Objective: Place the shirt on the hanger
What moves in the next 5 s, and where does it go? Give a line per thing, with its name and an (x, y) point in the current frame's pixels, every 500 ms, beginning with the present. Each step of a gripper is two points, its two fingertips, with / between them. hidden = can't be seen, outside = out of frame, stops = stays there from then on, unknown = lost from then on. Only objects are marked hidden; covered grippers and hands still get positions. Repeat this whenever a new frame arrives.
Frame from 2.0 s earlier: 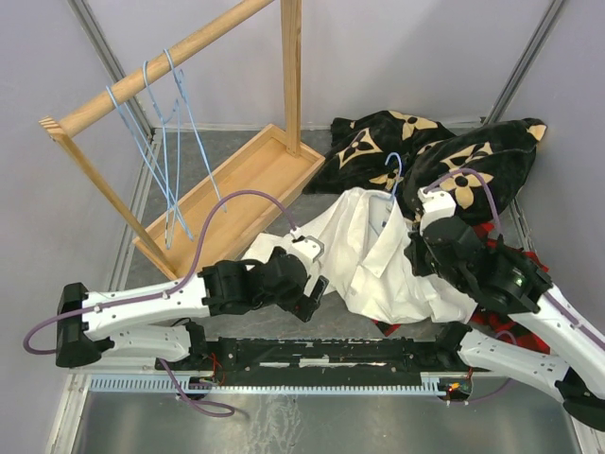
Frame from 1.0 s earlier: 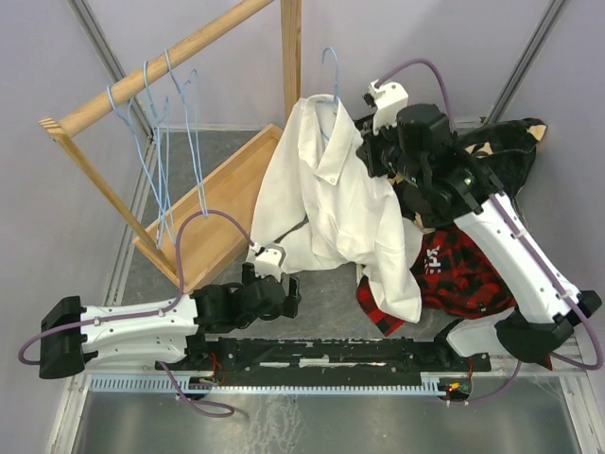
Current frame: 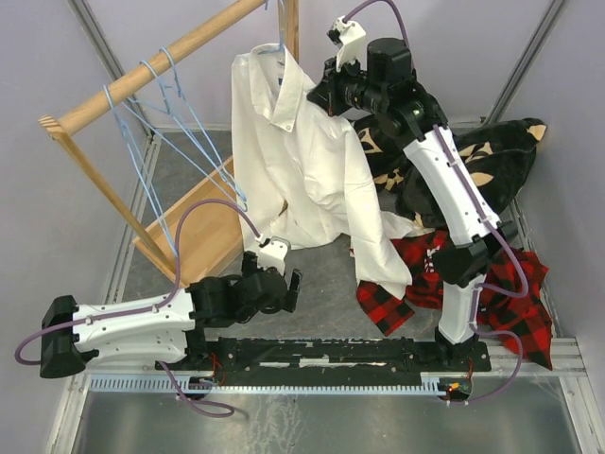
white collared shirt: (308, 164) (305, 161) (302, 158) (299, 155) (298, 153) (299, 153) (299, 153) (299, 153) (290, 146) (281, 138) (267, 130)
light blue wire hanger: (280, 70) (276, 68) (273, 64) (270, 60) stops
robot's left gripper: (266, 276)/(298, 287) (265, 279)/(296, 291) (268, 283)/(298, 296) (268, 284)/(297, 297) (268, 284)/(297, 297) (268, 283)/(298, 296) (267, 286)/(297, 298) (267, 288)/(297, 299) stops
robot's right gripper: (308, 95)/(308, 95) (306, 91)/(306, 91) (308, 80)/(308, 80) (304, 65)/(304, 65) (295, 85)/(303, 79) (328, 105)/(358, 91) (372, 211)/(407, 206) (371, 242)/(402, 240) (342, 216)/(366, 213) (300, 176)/(323, 176) (257, 147)/(280, 149)

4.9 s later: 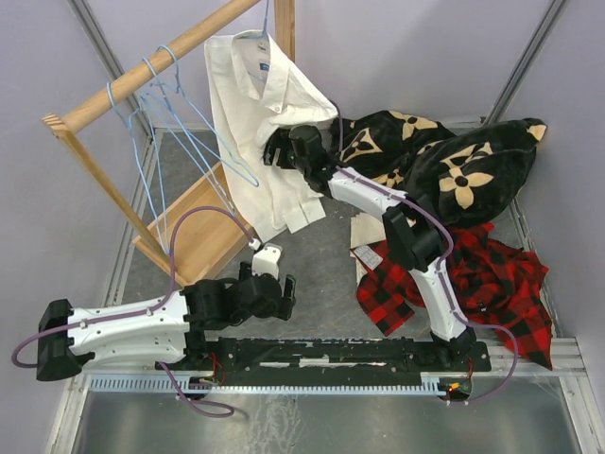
white collared shirt: (268, 131) (259, 127) (253, 123) (250, 127) (256, 130) (257, 130) (257, 130) (257, 129) (257, 128) (254, 129) (252, 130)
robot's right gripper: (261, 151)/(284, 152) (239, 125)/(257, 134) (225, 110)/(239, 123) (240, 135)/(256, 148) (292, 153)/(312, 163) (291, 211)/(313, 216) (272, 221)/(293, 228) (266, 211)/(279, 217) (252, 198)/(252, 198) (235, 198)/(245, 197) (266, 210)/(289, 205)

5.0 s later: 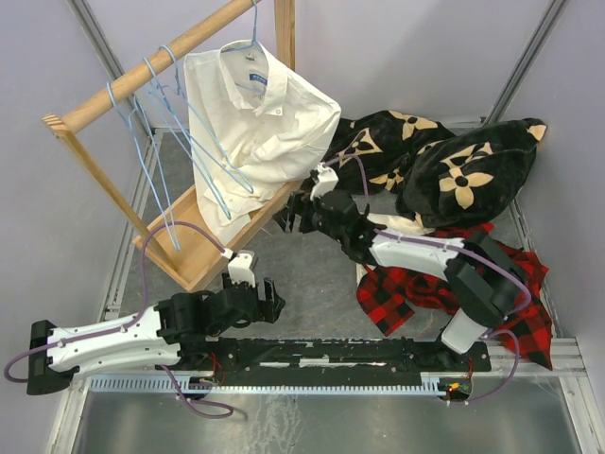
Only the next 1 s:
robot's left gripper: (256, 296)/(284, 300) (258, 291)/(288, 295) (250, 270)/(282, 272)
robot's right gripper: (273, 215)/(297, 210) (337, 244)/(369, 237) (442, 239)/(479, 237)

